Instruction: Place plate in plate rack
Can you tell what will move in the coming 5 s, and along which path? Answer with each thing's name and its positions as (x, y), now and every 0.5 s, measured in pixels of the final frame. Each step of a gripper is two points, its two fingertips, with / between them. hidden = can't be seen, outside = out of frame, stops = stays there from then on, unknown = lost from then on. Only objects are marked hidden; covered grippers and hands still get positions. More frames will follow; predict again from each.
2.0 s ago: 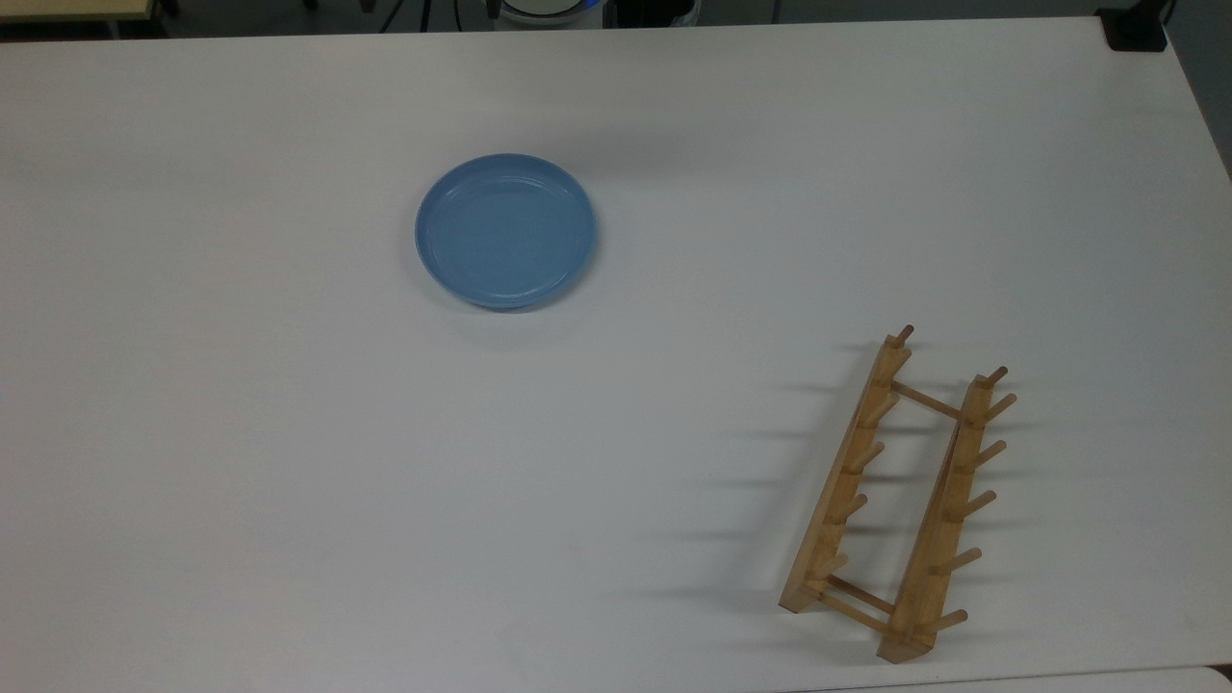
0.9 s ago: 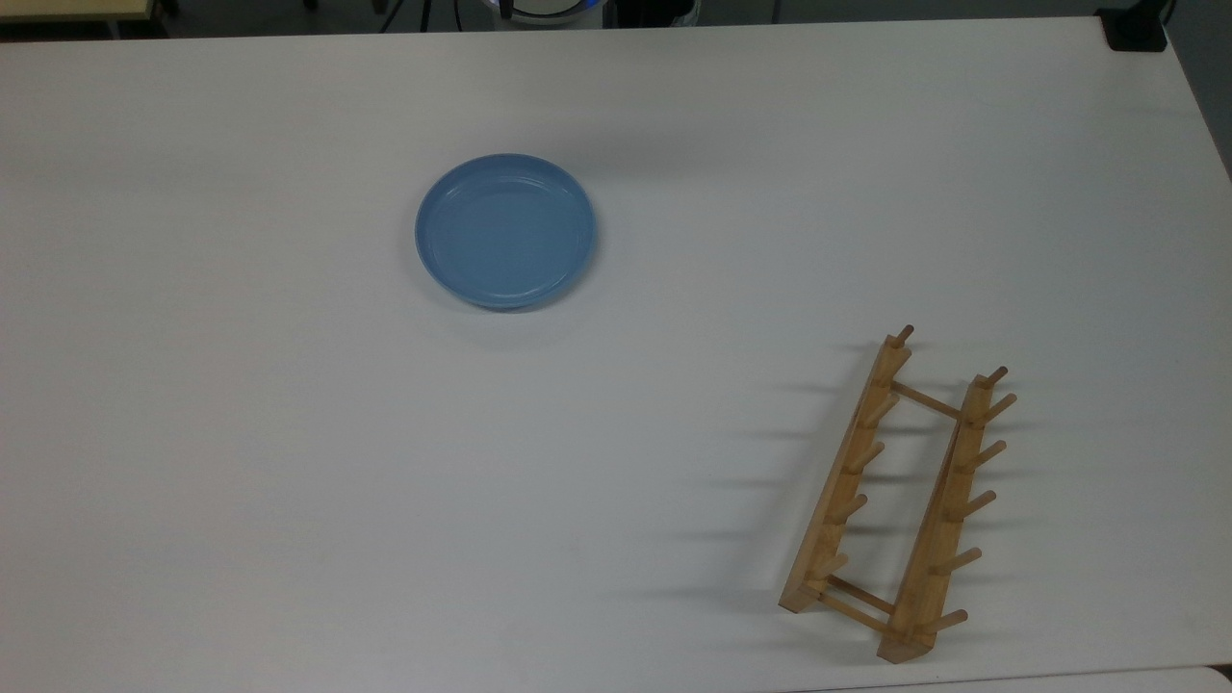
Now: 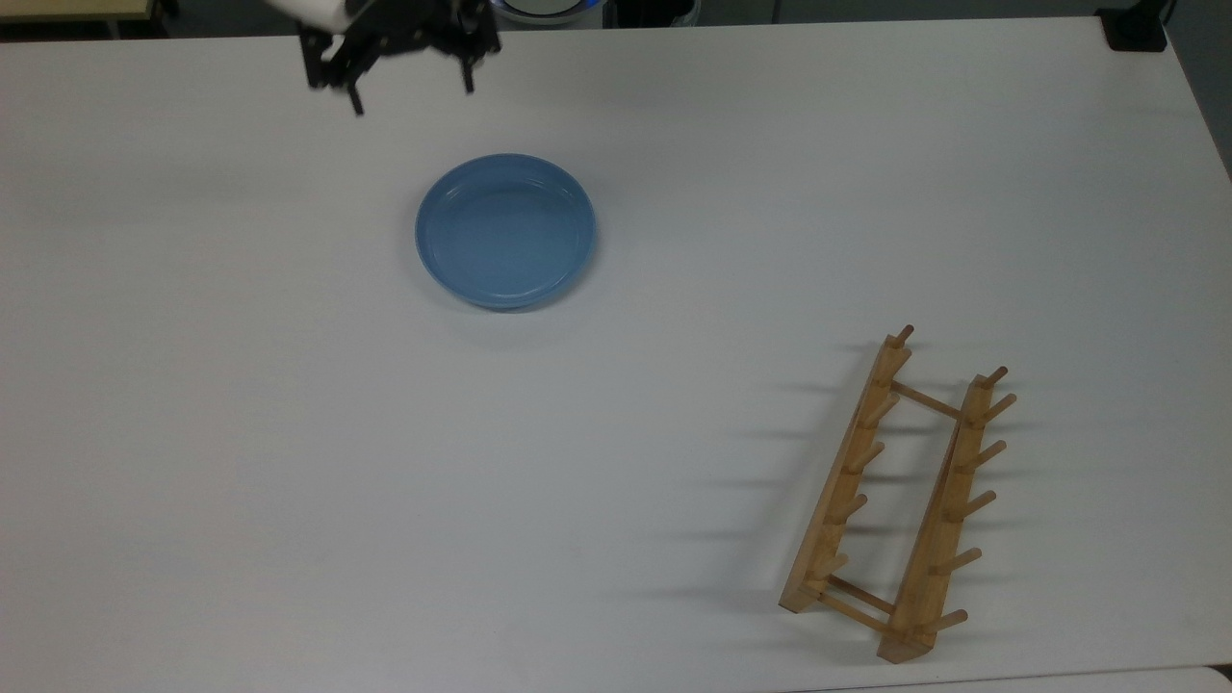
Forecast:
blue plate: (504, 231) (504, 231) (504, 231) (501, 230) (524, 257) (535, 276) (537, 277) (537, 279) (537, 279) (545, 288) (552, 294)
gripper: (364, 109)/(464, 89) (350, 214)/(435, 192) (368, 260)/(447, 240) (399, 267)/(445, 258) (436, 270)/(450, 268) (444, 272)/(445, 272) (449, 269)/(450, 269) (408, 271)/(451, 268) (402, 290)/(477, 285) (439, 301)/(473, 300) (466, 301)/(480, 301)

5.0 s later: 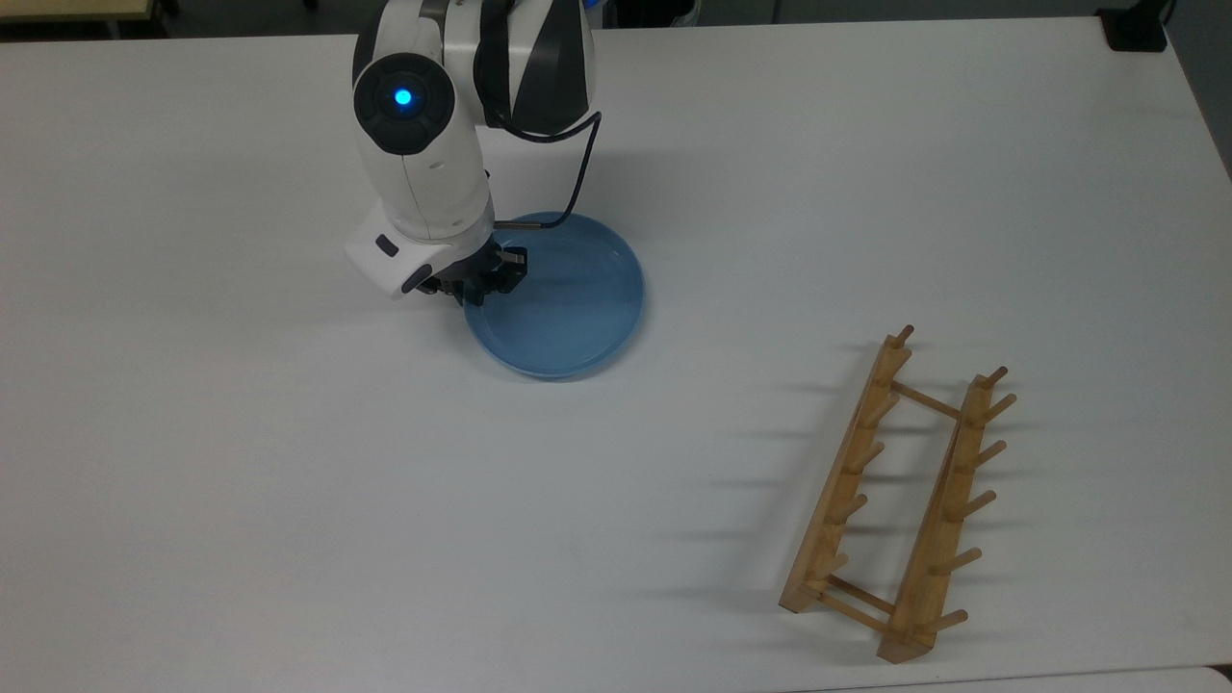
blue plate: (552, 295) (566, 297) (566, 299) (566, 303) (577, 307) (641, 321) (761, 355) (882, 363) (966, 375) (969, 430) (966, 457)
gripper: (466, 301)/(481, 301) (478, 303)/(493, 302) (477, 297)/(489, 296) (477, 292)/(483, 292) (479, 294)/(486, 294) (520, 299)/(527, 299) (643, 330)/(651, 329) (793, 351)/(798, 350) (904, 341)/(908, 339) (904, 417)/(908, 416) (900, 450)/(904, 448)

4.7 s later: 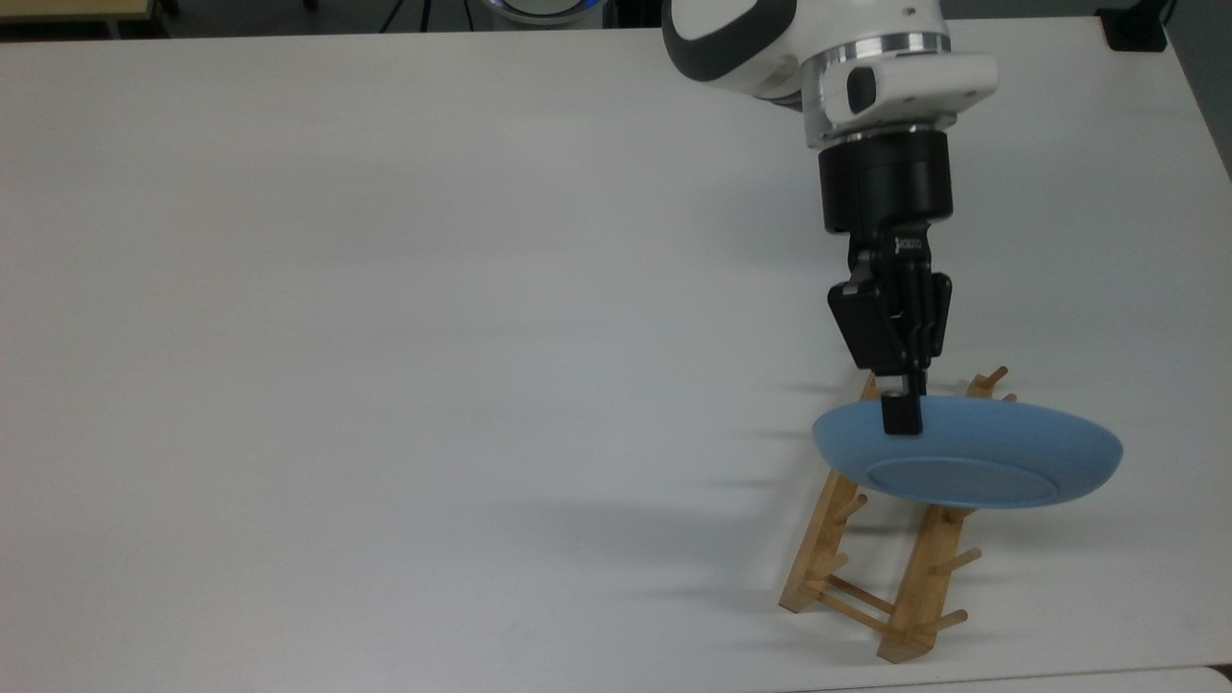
blue plate: (966, 452) (966, 461) (973, 460) (975, 463) (977, 466) (984, 463) (1001, 454) (992, 464) stops
gripper: (905, 433)/(909, 432) (913, 451)/(916, 450) (930, 448)/(933, 447) (929, 448)/(932, 447) (930, 448)/(933, 447) (938, 443)/(941, 443) (953, 428)/(955, 427) (960, 428)/(963, 428) (946, 435)/(949, 436) (961, 433)/(963, 434) (960, 436)/(962, 436)

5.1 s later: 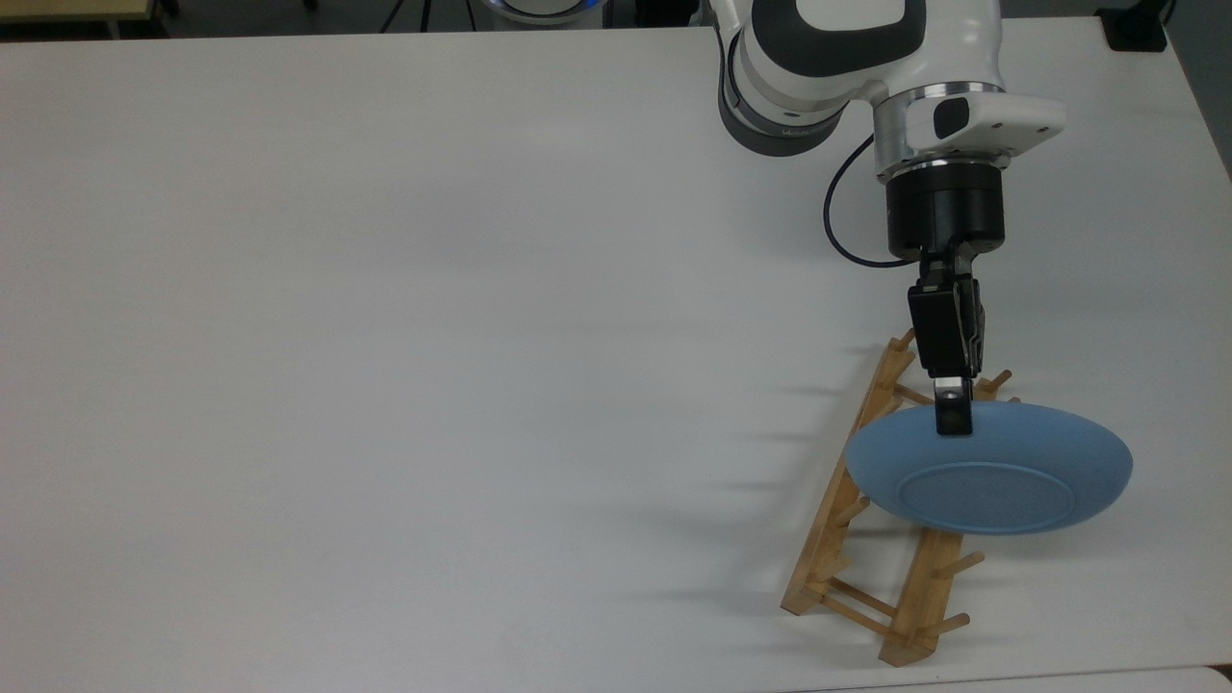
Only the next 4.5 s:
blue plate: (988, 468) (901, 482) (899, 492) (909, 498) stops
gripper: (959, 436)/(961, 436) (910, 446)/(923, 449) (911, 406)/(945, 421) (1004, 271)/(1065, 304) (973, 135)/(1100, 157) outside outside outside (436, 11)/(547, 4) (426, 19)/(539, 15)

